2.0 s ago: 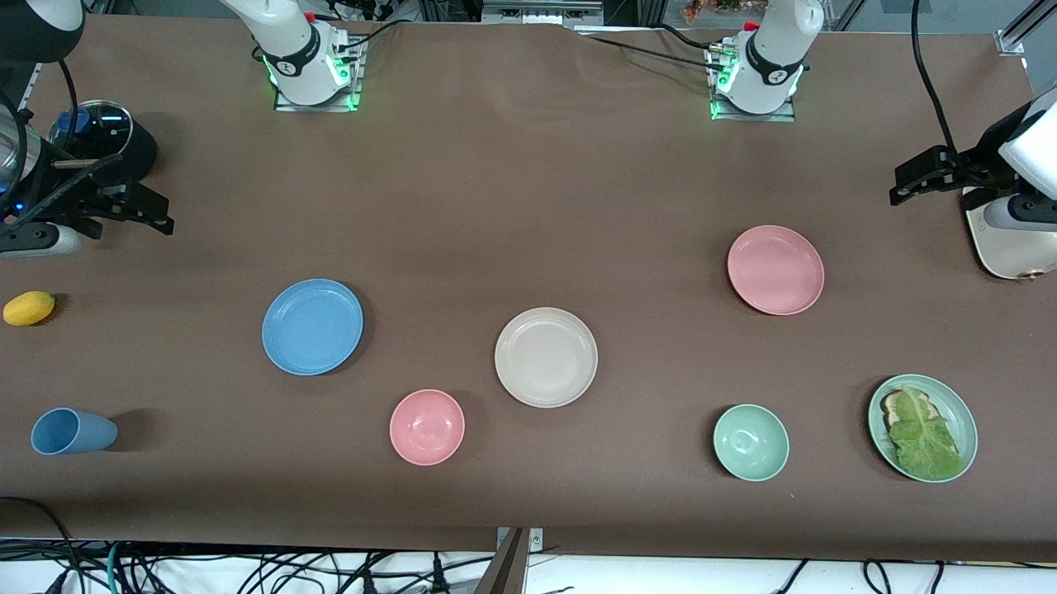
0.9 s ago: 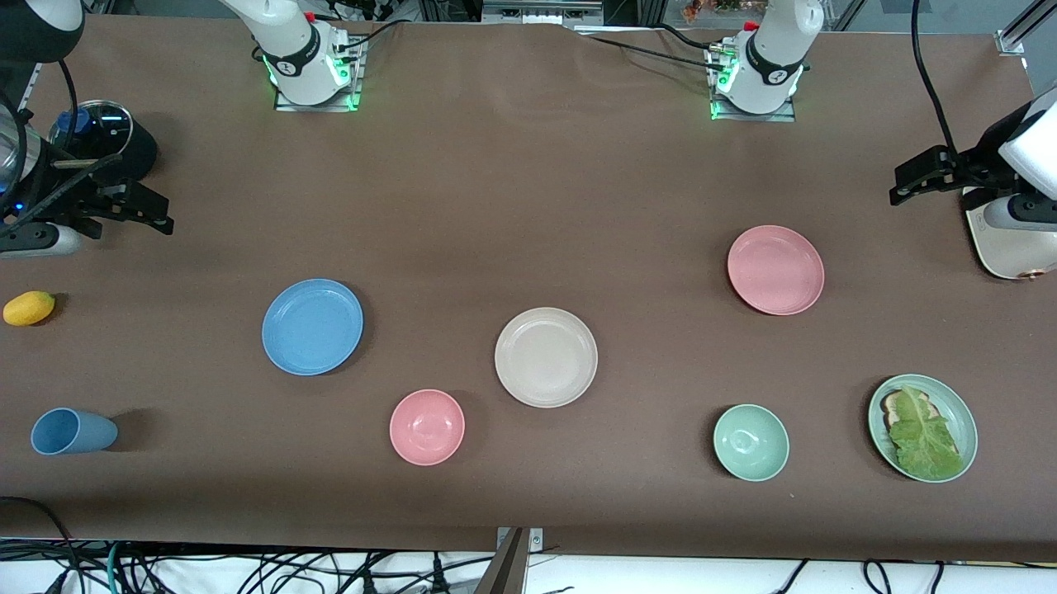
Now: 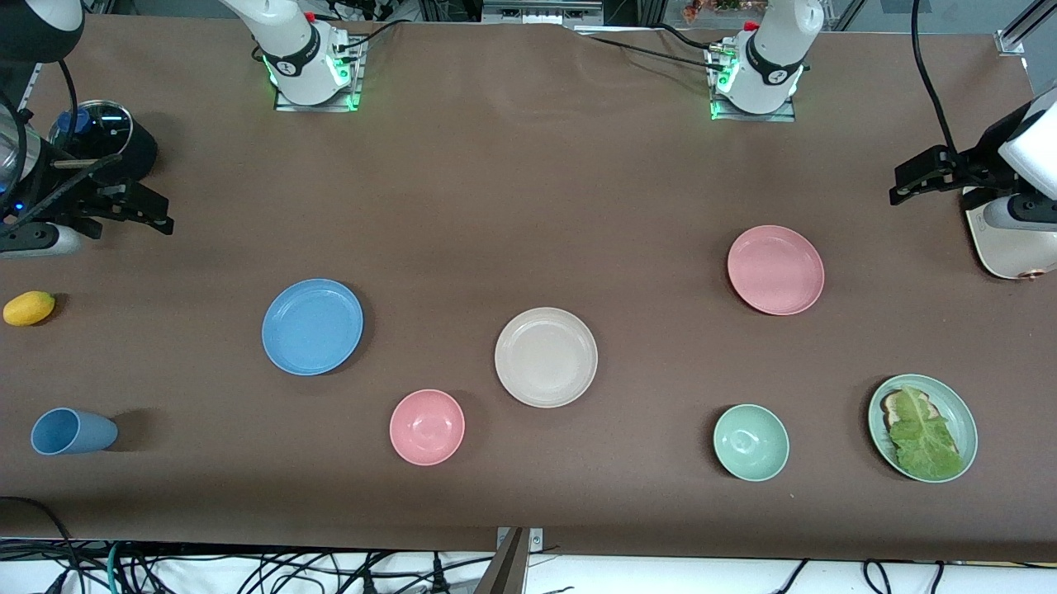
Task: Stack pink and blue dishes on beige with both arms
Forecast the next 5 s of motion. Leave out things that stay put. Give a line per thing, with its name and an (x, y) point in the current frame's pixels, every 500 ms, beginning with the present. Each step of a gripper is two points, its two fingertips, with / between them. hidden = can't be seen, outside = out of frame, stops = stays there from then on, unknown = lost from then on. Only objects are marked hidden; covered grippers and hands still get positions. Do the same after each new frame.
robot's left gripper: (894, 197)/(962, 202) (894, 197)/(962, 202) (889, 202)/(956, 207) (855, 236)/(915, 240) (808, 292)/(860, 295) (819, 297)/(862, 300) (819, 297)/(856, 305) (812, 290)/(844, 300) (800, 269)/(831, 278) (797, 269)/(827, 277) (811, 277)/(817, 279)
robot's right gripper: (102, 233)/(168, 229) (102, 233)/(168, 229) (102, 233)/(168, 229) (101, 233)/(167, 229) (100, 233)/(165, 229) (103, 235)/(168, 232) (143, 263)/(202, 260) (165, 293)/(221, 290) (207, 336)/(257, 334) (229, 345)/(275, 343) (246, 338)/(288, 336)

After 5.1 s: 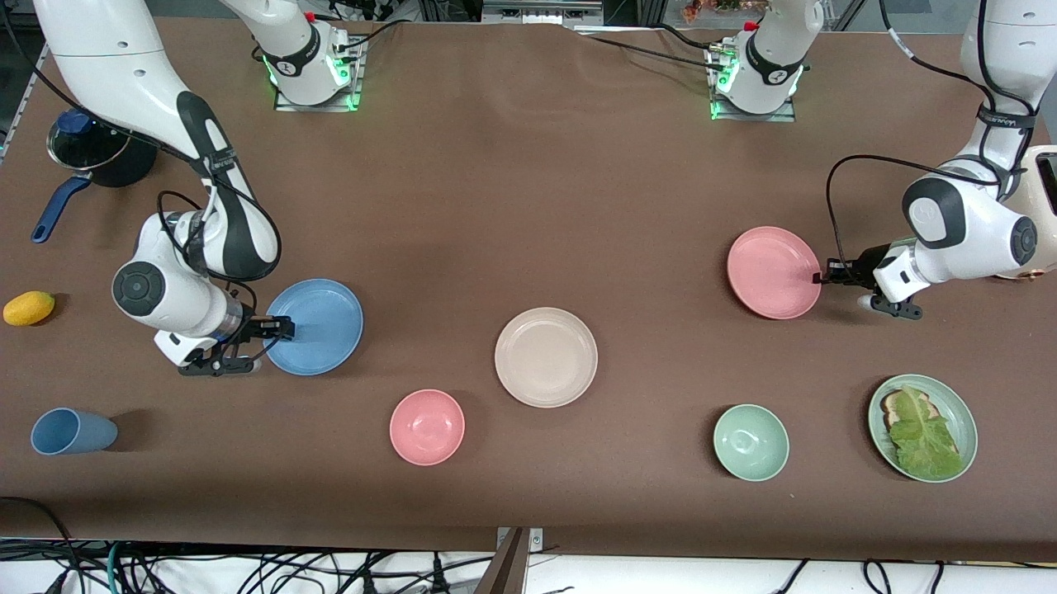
pink plate: (775, 272) (766, 275) (670, 299) (592, 321) (555, 336) (549, 343) (550, 351) (552, 351) (552, 351) (552, 351) hidden
blue plate: (312, 327) (314, 327) (318, 327) (319, 333) (317, 336) (321, 337) (344, 329) (416, 322) (485, 327) (537, 336) (549, 349)
robot's left gripper: (815, 280)/(817, 280) (809, 282)/(810, 283) (723, 302)/(725, 302) (639, 310)/(641, 310) (597, 323)/(599, 323) (589, 327)/(591, 327) (592, 335)/(595, 334) (584, 342)/(611, 333) (636, 308)/(678, 297) (742, 292)/(785, 288) (823, 279)/(874, 281)
robot's right gripper: (248, 338)/(287, 336) (258, 335)/(285, 334) (265, 335)/(278, 335) (270, 336)/(272, 336) (268, 338)/(270, 337) (259, 338)/(262, 338) (283, 333)/(285, 333) (354, 317)/(357, 317) (430, 314)/(432, 314) (488, 318)/(491, 318) (500, 330)/(503, 331)

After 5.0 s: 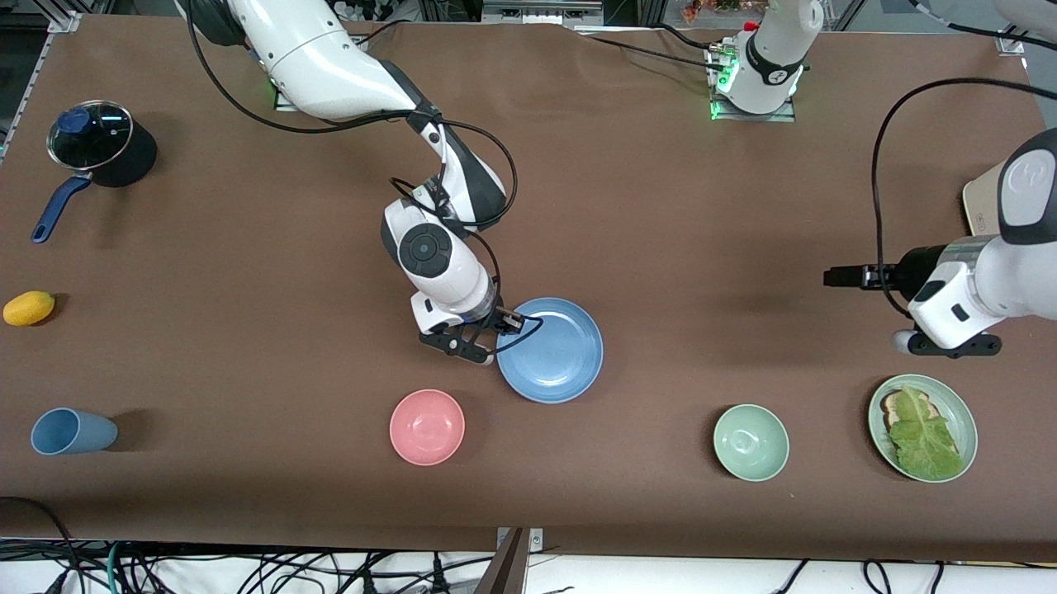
robot's left gripper: (826, 278)/(878, 279) (871, 259)/(933, 261) (902, 248)/(969, 250) (921, 221)/(994, 223) (903, 157)/(980, 162) (904, 153)/(979, 156) (902, 151)/(974, 156) (894, 164)/(964, 169) (885, 176)/(953, 181) stops
robot's right gripper: (500, 330)/(503, 331) (494, 333)/(502, 336) (449, 337)/(478, 345) (324, 325)/(378, 329) (209, 247)/(269, 246) (128, 213)/(189, 209) (110, 206)/(173, 198) (104, 205)/(168, 197) (91, 203)/(158, 198) stops

